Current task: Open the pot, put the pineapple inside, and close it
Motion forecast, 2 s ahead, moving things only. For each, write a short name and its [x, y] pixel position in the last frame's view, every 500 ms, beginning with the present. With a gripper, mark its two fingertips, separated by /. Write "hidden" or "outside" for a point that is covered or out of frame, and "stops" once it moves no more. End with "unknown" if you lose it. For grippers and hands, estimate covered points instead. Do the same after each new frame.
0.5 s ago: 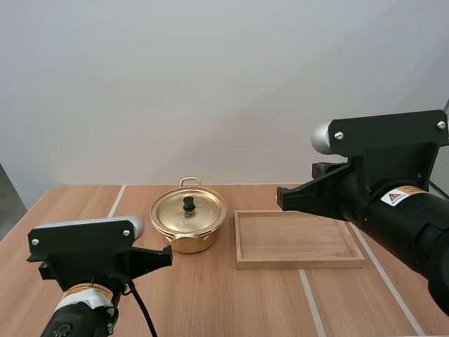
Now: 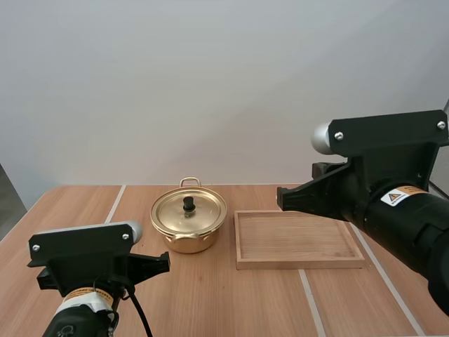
robot's right gripper: [317, 172]/[317, 172] [322, 187]/[322, 187] [317, 233]/[317, 233] [315, 262]/[315, 262] [320, 253]/[320, 253]

